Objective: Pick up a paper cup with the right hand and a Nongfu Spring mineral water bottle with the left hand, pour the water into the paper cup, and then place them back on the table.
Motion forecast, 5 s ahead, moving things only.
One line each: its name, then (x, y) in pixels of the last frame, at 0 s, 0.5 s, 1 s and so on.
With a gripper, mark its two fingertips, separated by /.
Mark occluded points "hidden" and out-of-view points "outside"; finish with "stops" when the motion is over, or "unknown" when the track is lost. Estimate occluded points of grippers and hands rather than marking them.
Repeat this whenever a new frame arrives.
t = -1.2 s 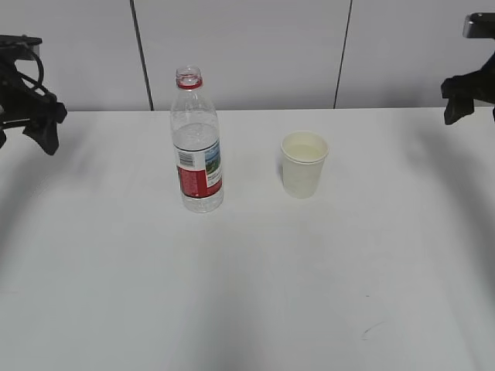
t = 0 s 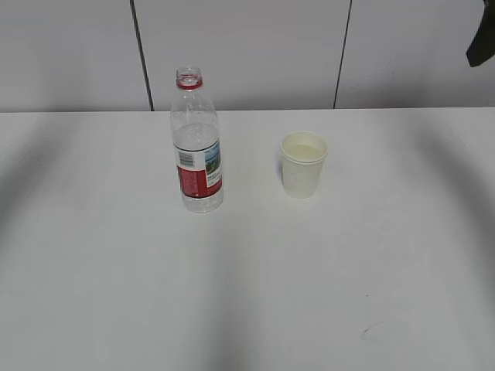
robot's right gripper: (479, 62)/outside outside outside outside outside outside outside outside outside outside outside

